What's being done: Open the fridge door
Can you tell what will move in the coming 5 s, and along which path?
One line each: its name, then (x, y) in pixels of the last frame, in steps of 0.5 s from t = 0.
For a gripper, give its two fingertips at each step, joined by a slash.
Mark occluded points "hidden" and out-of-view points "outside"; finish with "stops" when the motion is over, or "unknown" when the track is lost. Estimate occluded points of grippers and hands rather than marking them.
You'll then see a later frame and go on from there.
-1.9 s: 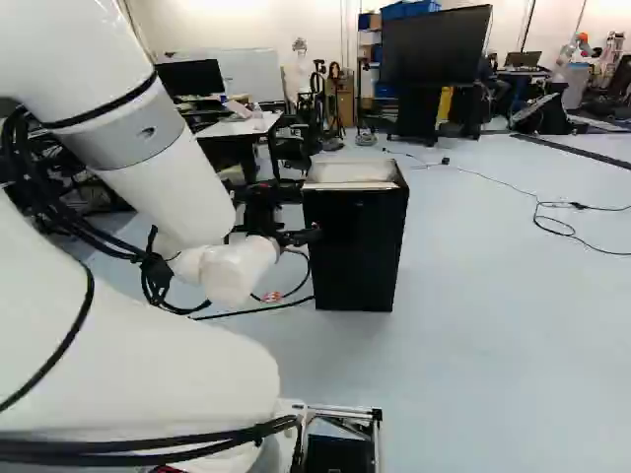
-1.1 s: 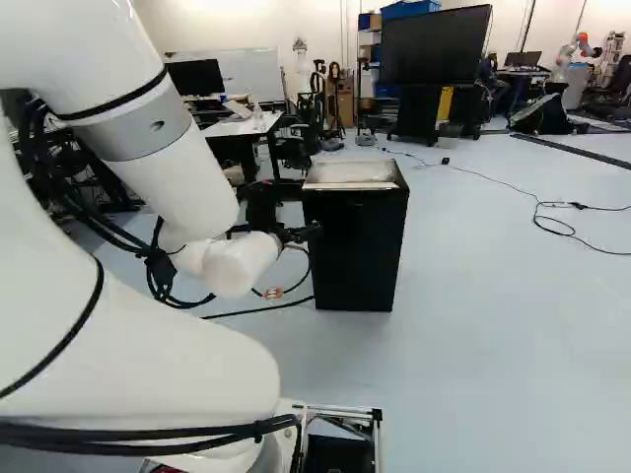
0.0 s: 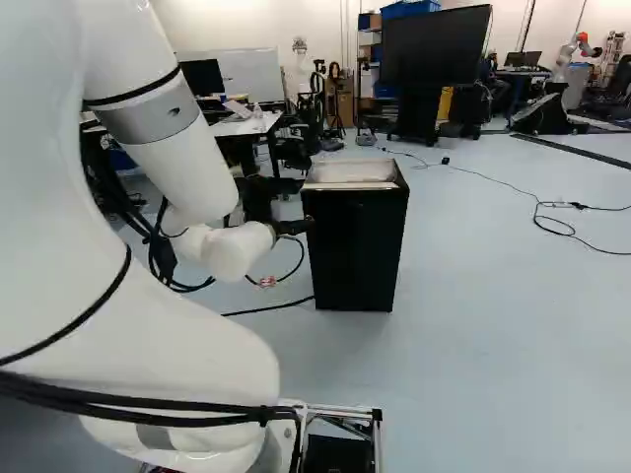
robot's right gripper: (267, 218)/(309, 219) (260, 217)/(301, 219) (253, 216)/(294, 221) (248, 214)/(288, 221) (244, 210)/(282, 218) (243, 213)/(279, 223) (243, 215)/(276, 225) (246, 215)/(276, 226) (253, 213)/(280, 226) (262, 207)/(285, 222) (268, 202)/(289, 219)

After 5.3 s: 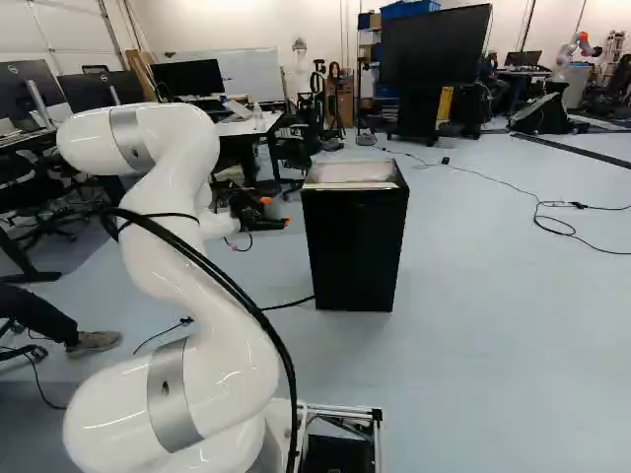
robot's right gripper: (271, 201)/(292, 218) (278, 200)/(298, 218) (285, 199)/(304, 217) (291, 197)/(309, 216) (295, 196)/(312, 216) (294, 198)/(312, 214) (294, 200)/(313, 211) (295, 197)/(313, 208) (296, 195)/(314, 207) (301, 198)/(320, 209) (301, 198)/(320, 209)

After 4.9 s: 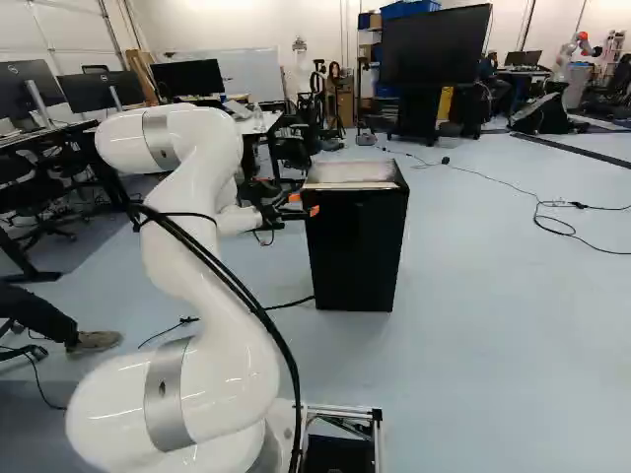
black mini fridge door: (355, 250) (355, 250) (355, 250) (355, 250) (355, 250) (355, 250) (356, 251) (356, 255) (357, 258) (359, 264) (365, 270)
robot's right gripper: (302, 198)/(320, 209) (300, 197)/(318, 208) (301, 196)/(319, 207) (301, 195)/(319, 206) (301, 194)/(319, 205) (302, 192)/(319, 204) (307, 194)/(324, 206) (307, 200)/(326, 211) (309, 209)/(328, 219) (316, 219)/(334, 230) (330, 226)/(345, 239)

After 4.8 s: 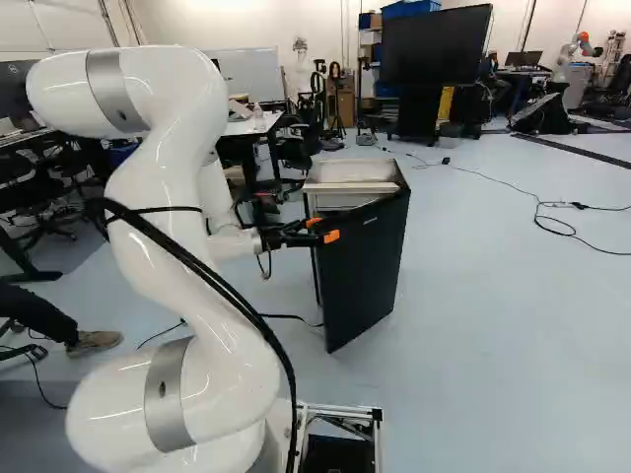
black mini fridge door: (362, 267) (369, 274) (371, 276) (374, 278) (376, 279) (376, 279) (376, 279) (376, 279) (376, 279) (383, 283) (395, 287)
robot's right gripper: (324, 223)/(341, 235) (333, 229)/(348, 242) (335, 233)/(349, 248) (340, 239)/(351, 257) (342, 243)/(351, 263) (342, 239)/(350, 268) (343, 237)/(350, 266) (345, 241)/(351, 271) (363, 236)/(366, 267) (383, 237)/(381, 271) (404, 243)/(393, 279)

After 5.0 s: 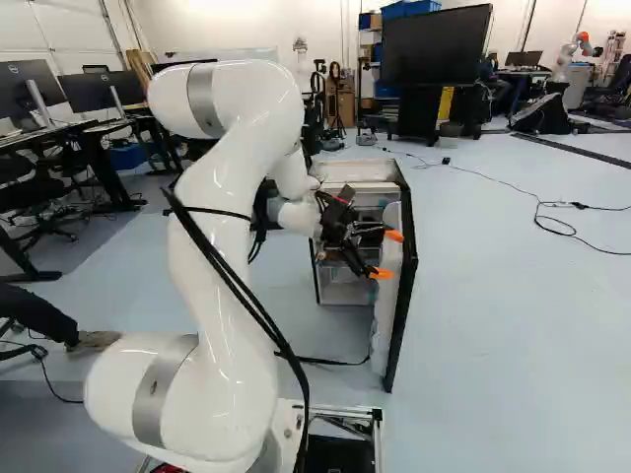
black mini fridge door: (395, 287) (409, 288) (420, 288) (430, 288) stops
robot's right gripper: (404, 243)/(393, 279) (424, 250)/(405, 286) (446, 250)/(422, 286) (466, 251)/(438, 286) (451, 243)/(433, 280) (431, 228)/(428, 264) (405, 216)/(415, 247) (375, 209)/(395, 232) (370, 208)/(392, 230) (365, 204)/(389, 225) (354, 200)/(382, 218)

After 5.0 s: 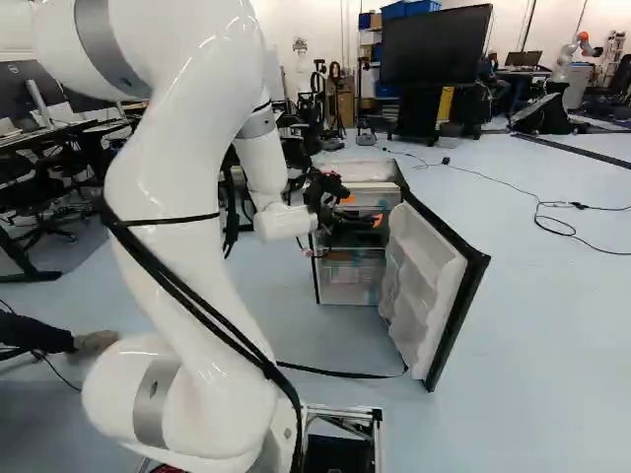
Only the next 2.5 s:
robot's right gripper: (354, 200)/(382, 218) (335, 197)/(368, 212) (310, 202)/(348, 212) (290, 211)/(331, 217) (277, 221)/(320, 223) (272, 225)/(315, 226)

